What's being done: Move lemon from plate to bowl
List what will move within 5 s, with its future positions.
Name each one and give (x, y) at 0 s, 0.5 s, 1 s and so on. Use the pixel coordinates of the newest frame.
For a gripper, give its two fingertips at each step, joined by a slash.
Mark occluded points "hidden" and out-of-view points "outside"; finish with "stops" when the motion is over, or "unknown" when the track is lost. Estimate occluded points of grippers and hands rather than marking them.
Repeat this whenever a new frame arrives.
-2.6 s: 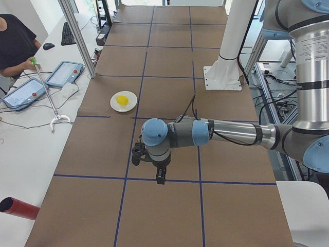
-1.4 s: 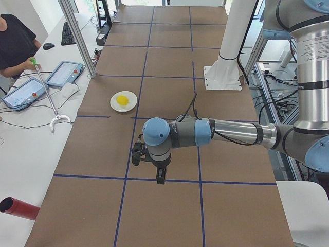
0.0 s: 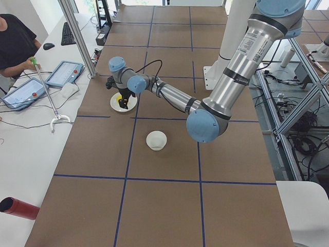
yellow lemon: (122, 100) (122, 100) (122, 100) (123, 100) (125, 100) (126, 99) (138, 112) (151, 131) (157, 139) stops
robot's left gripper: (127, 109)/(134, 98) (121, 104)/(127, 94) (119, 104)/(125, 95) (118, 106)/(124, 97) (119, 107)/(125, 98) (121, 102)/(124, 95) (136, 115)/(139, 107) (154, 144)/(155, 135) stops

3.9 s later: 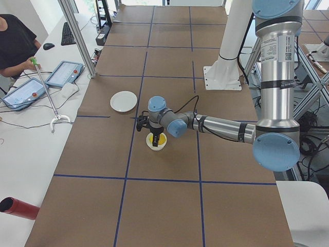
robot's left gripper: (156, 146)/(157, 137) (156, 144)/(158, 135) (156, 145)/(158, 136) (155, 145)/(158, 133) (158, 150)/(163, 138) (156, 169)/(162, 153) (152, 177)/(157, 159) (155, 191)/(158, 171) (155, 190)/(157, 170) (154, 188)/(156, 168) (152, 185)/(154, 165)

